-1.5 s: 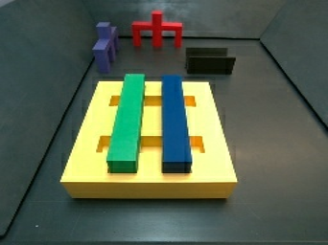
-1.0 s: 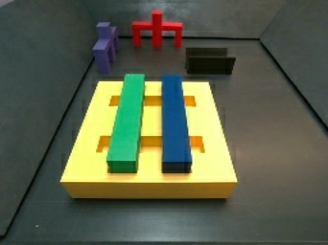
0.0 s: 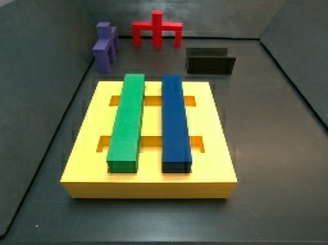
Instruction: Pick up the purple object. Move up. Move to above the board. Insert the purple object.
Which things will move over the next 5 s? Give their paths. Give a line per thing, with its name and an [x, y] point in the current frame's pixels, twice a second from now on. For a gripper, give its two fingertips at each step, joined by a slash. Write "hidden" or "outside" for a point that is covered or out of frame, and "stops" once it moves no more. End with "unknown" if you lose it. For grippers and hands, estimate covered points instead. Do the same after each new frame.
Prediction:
robot gripper: outside outside outside [119, 24]/[122, 8] [103, 33]/[111, 20] [99, 38]/[108, 24] [98, 39]/[108, 25] [101, 40]/[109, 26] [102, 38]/[108, 28] stops

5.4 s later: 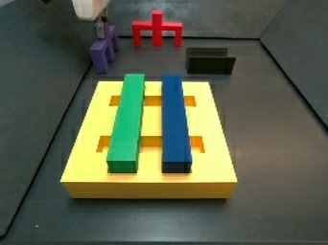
purple three-legged block: [104, 48] [102, 36] [96, 19] hidden hidden [201, 4] [210, 2] [214, 1] [153, 6] [145, 33] [140, 59]
robot gripper: [101, 38]/[105, 31] [98, 26]/[102, 19] [97, 18]/[101, 12] outside outside outside outside outside outside outside [160, 44]/[117, 44]

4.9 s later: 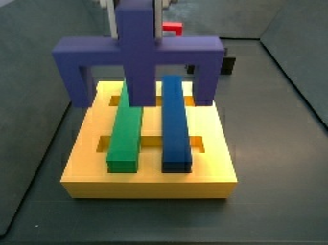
purple three-legged block: [139, 54] [146, 77] [150, 91] [149, 104] [150, 112] [150, 115] [148, 118] [148, 120] [151, 121] [152, 124] [151, 127]
robot gripper: [158, 38]/[115, 39] [165, 65]/[126, 66] [168, 81]/[132, 82] [167, 95]/[132, 96] [168, 103]/[135, 104] [167, 107]/[134, 108] [165, 111]/[133, 110] [165, 114]/[133, 113] [168, 114]/[137, 114] [168, 118]/[137, 118] [167, 125]/[136, 123]

